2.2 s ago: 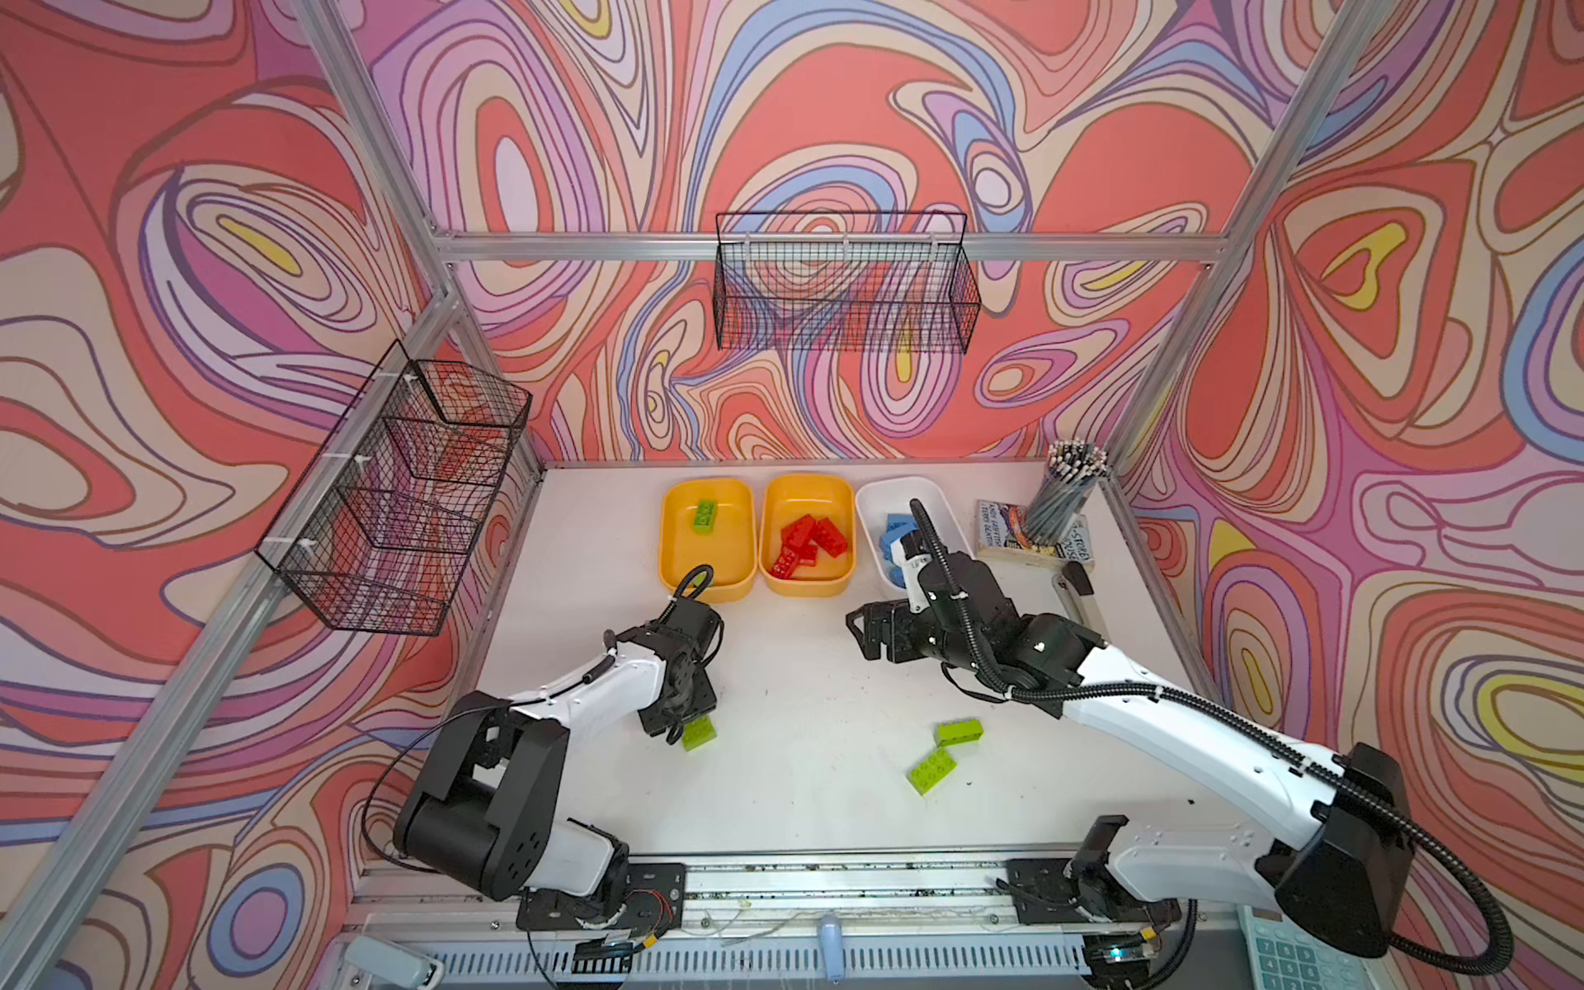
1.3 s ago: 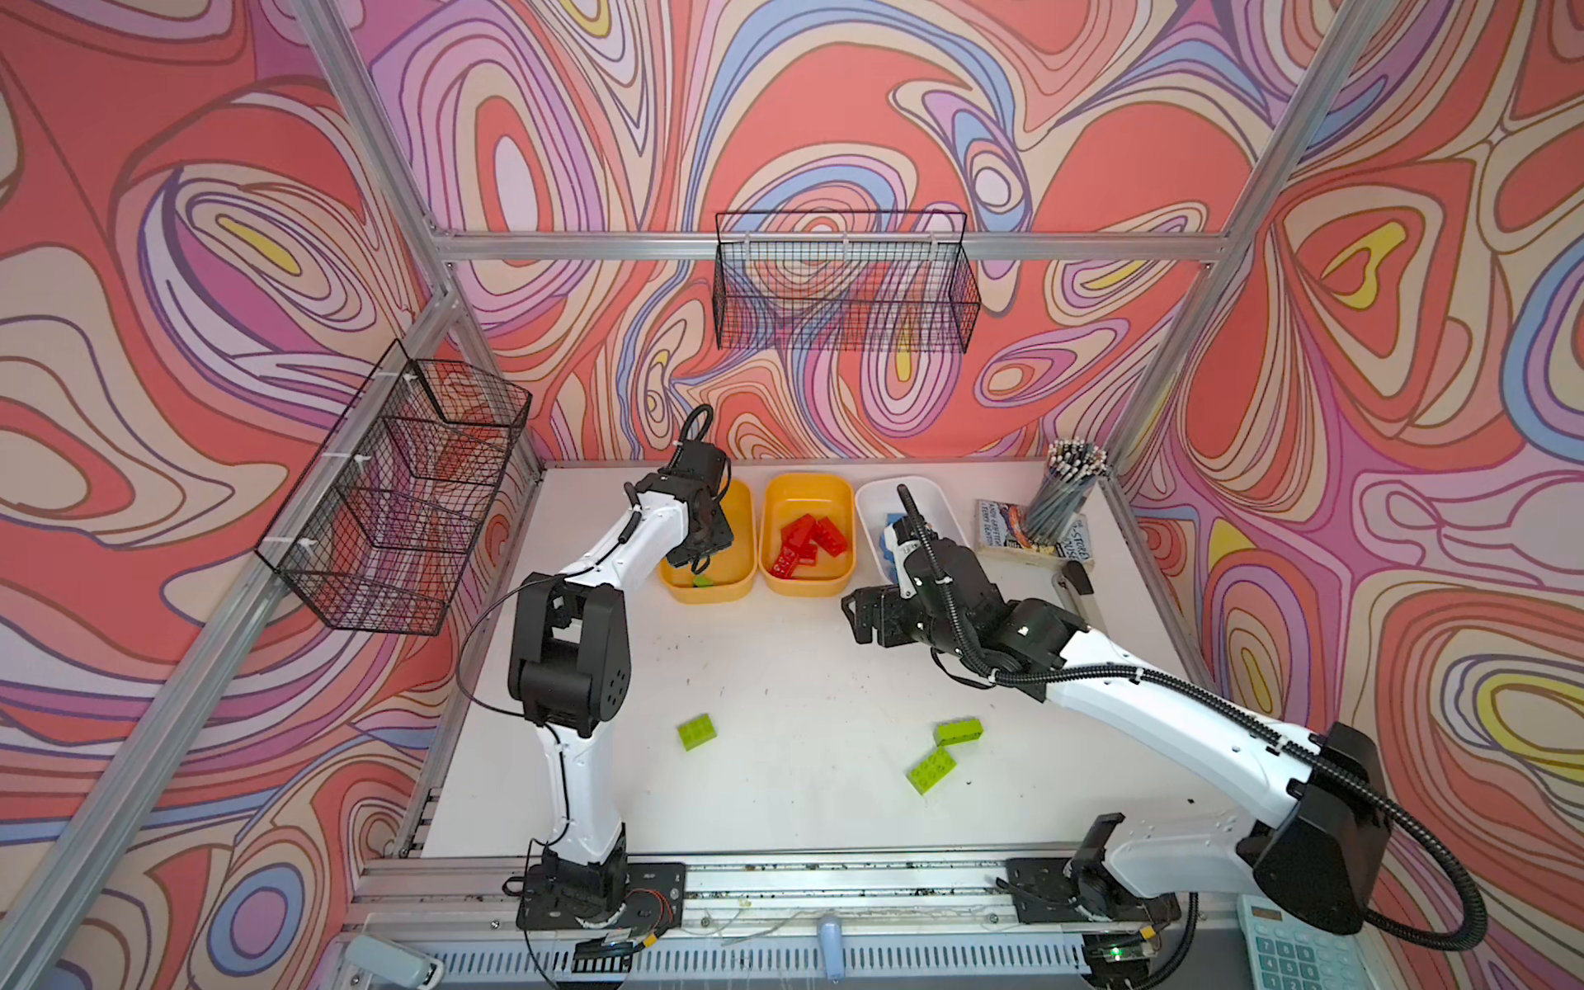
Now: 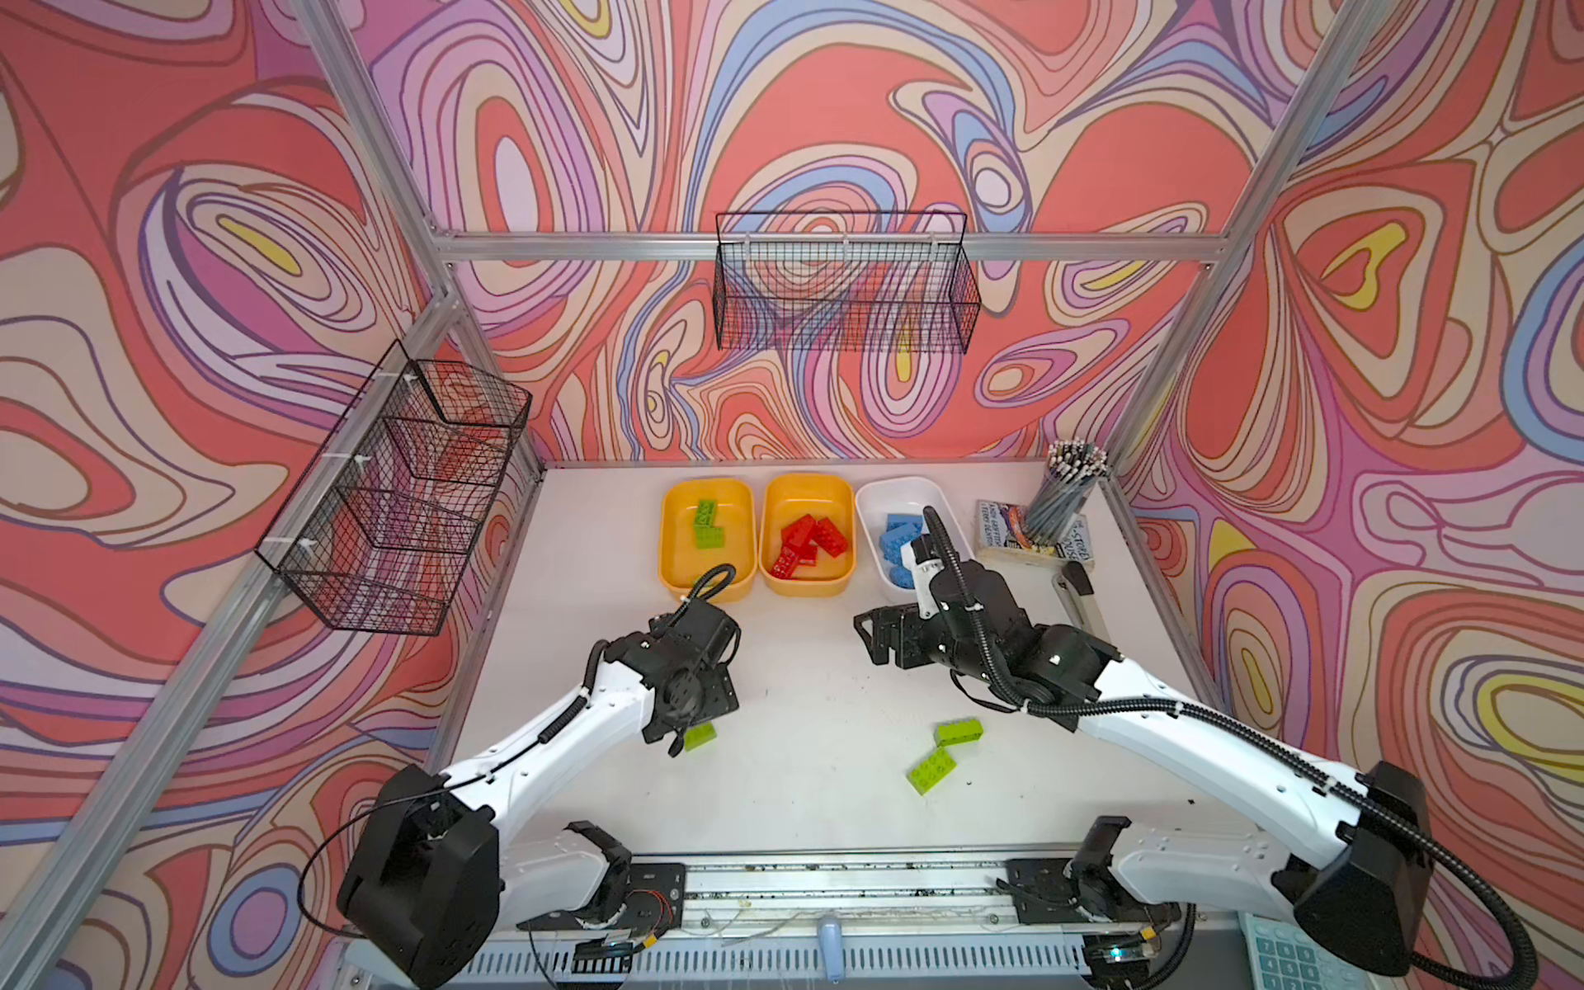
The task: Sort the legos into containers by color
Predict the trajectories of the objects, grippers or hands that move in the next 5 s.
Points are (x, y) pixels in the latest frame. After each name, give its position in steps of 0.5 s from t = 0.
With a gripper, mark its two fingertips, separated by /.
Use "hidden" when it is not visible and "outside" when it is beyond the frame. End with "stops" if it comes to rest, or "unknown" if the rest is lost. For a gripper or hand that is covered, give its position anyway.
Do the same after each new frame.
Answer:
green lego brick: (696, 730) hidden hidden hidden hidden (733, 542) stops
left gripper: (681, 733)/(715, 715) (683, 733)/(714, 718) (686, 734)/(714, 721) (690, 730)/(715, 718) (704, 595)/(733, 585) (711, 563)/(744, 548) (725, 632)/(740, 605) (740, 700)/(735, 661) stops
right gripper: (859, 619)/(874, 661) (861, 619)/(875, 661) (862, 619)/(877, 661) (864, 619)/(879, 661) (862, 610)/(873, 653) (872, 614)/(876, 658) (899, 650)/(901, 691) (926, 686)/(926, 725) (930, 694)/(930, 735) (933, 705)/(935, 738) (870, 648)/(874, 674)

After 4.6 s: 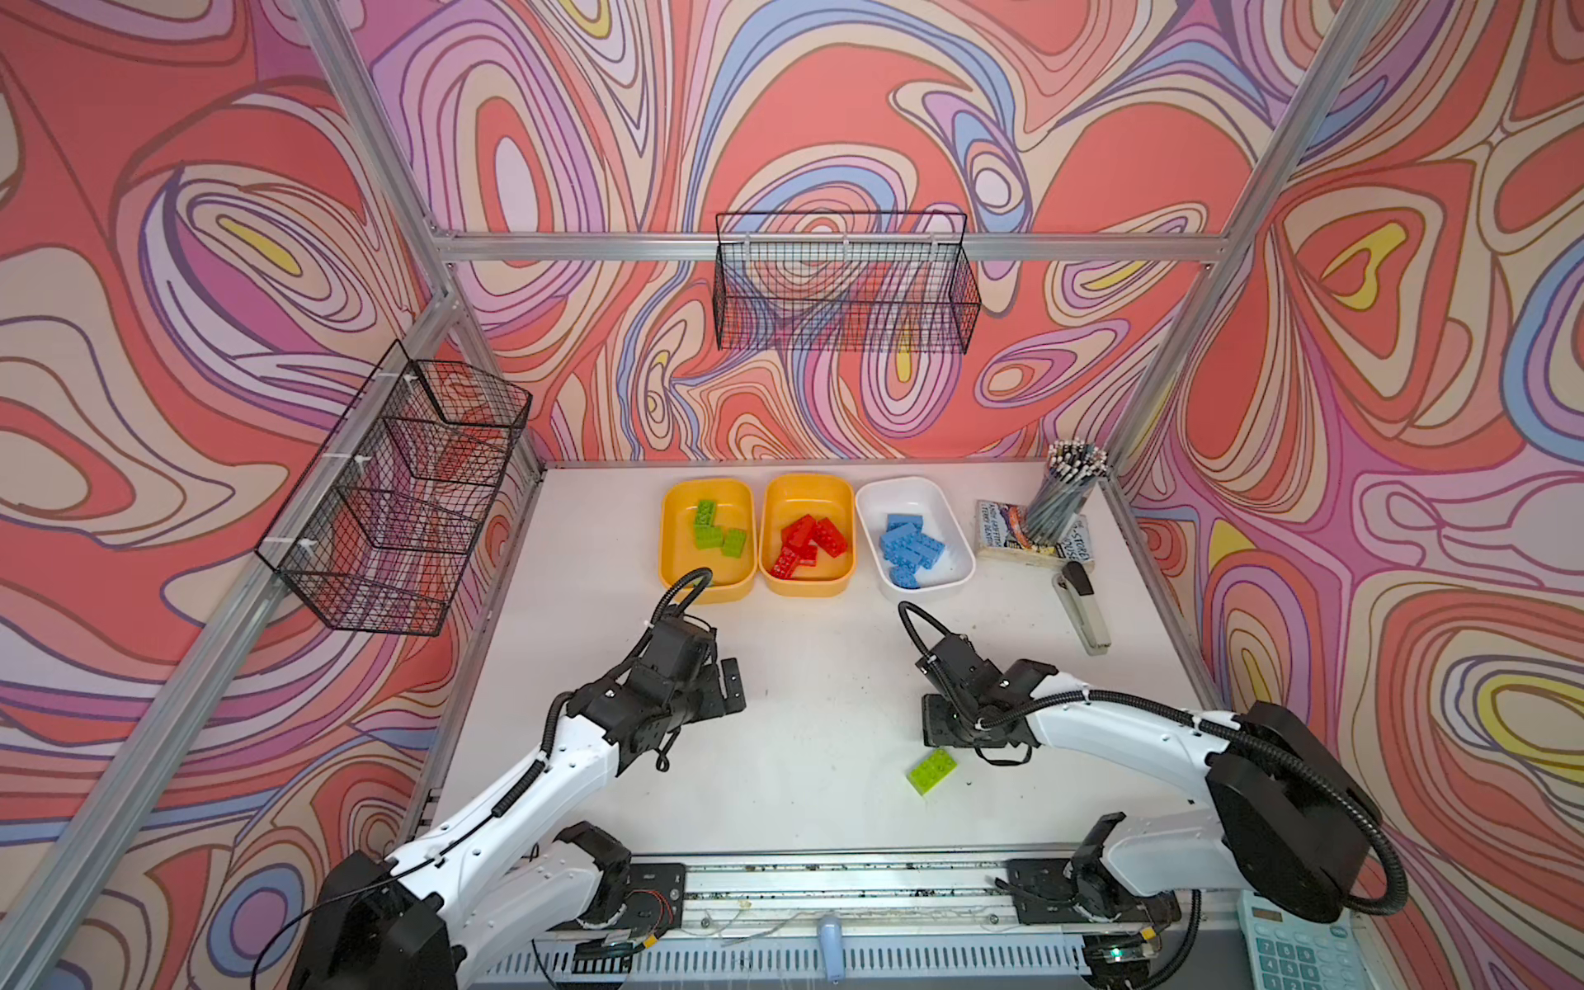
left gripper: (738, 705)/(733, 663) (735, 708)/(730, 666) (721, 698)/(709, 658) (714, 693)/(701, 656) (717, 691)/(704, 652) (736, 710)/(728, 667) (751, 744)/(746, 700) (752, 767)/(750, 720) (740, 772)/(738, 725) (730, 770)/(725, 723) (718, 720)/(703, 678)
right gripper: (933, 708)/(936, 738) (854, 634)/(859, 658) (763, 549)/(766, 574) (719, 528)/(724, 553) (727, 521)/(732, 556) (829, 600)/(839, 639) (874, 689)/(885, 731) (891, 762)/(903, 809) (894, 772)/(903, 799) (837, 678)/(844, 705) (713, 549)/(720, 577)

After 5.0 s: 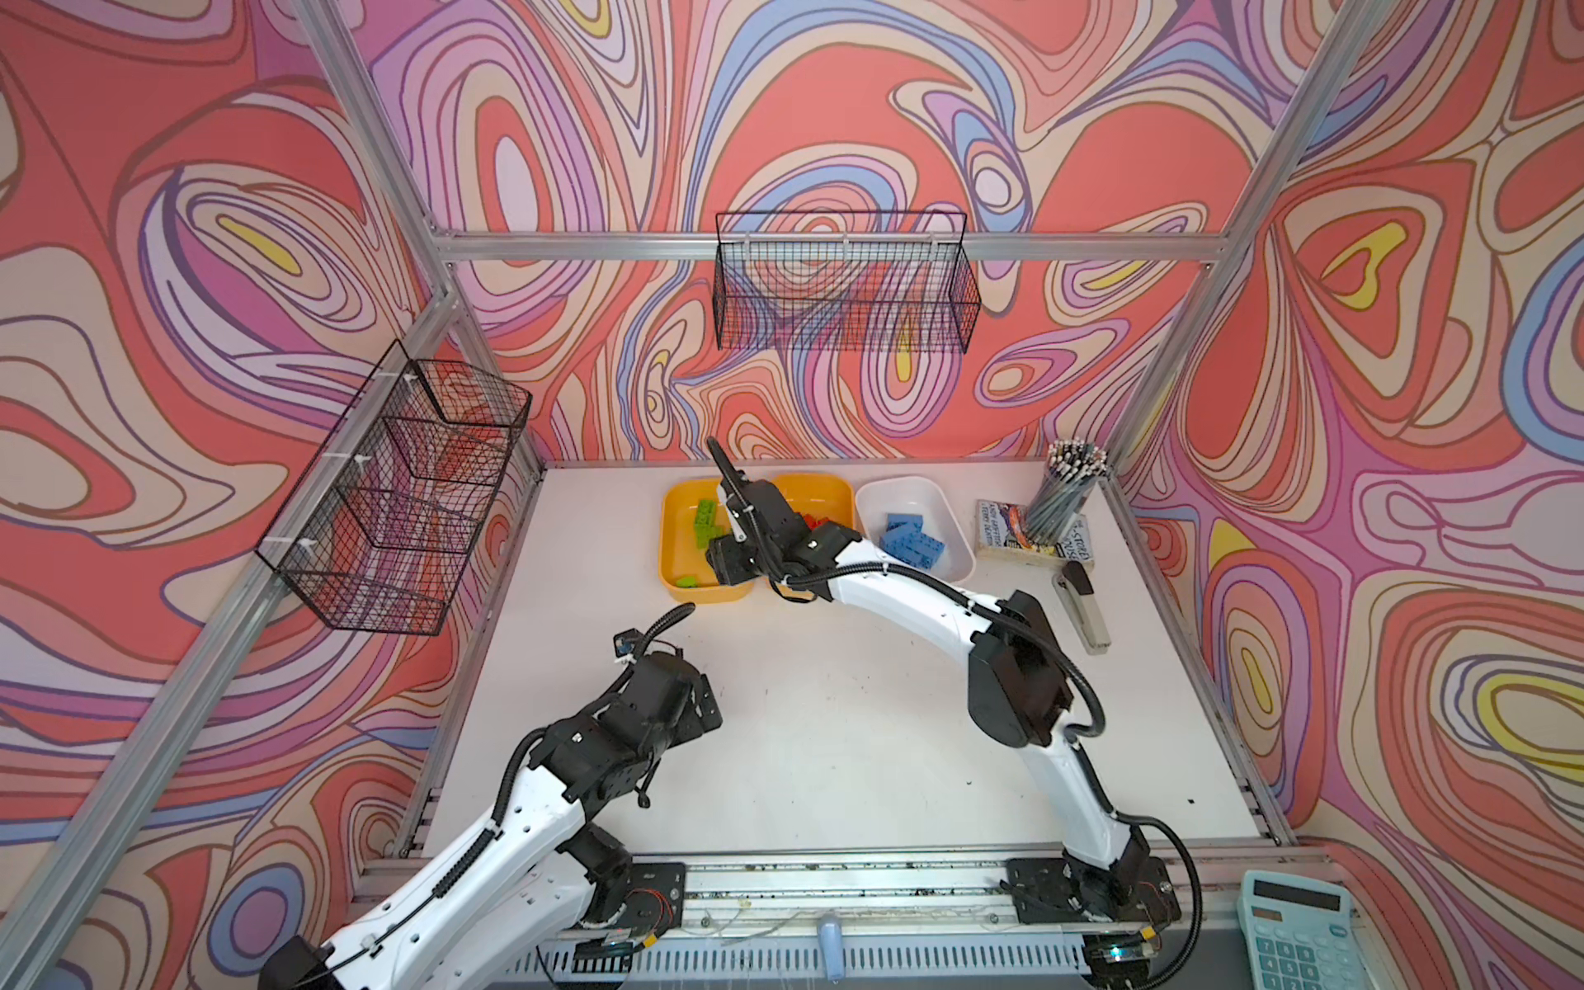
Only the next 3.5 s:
left gripper: (718, 720)/(703, 678) (708, 710)/(690, 668) (700, 673)/(690, 626) (688, 616)/(663, 594) (658, 634)/(639, 604) (665, 632)/(650, 601) stops
right gripper: (713, 549)/(720, 577) (710, 522)/(718, 559) (854, 579)/(866, 619) (995, 592)/(987, 631) (1000, 577)/(990, 619) stops

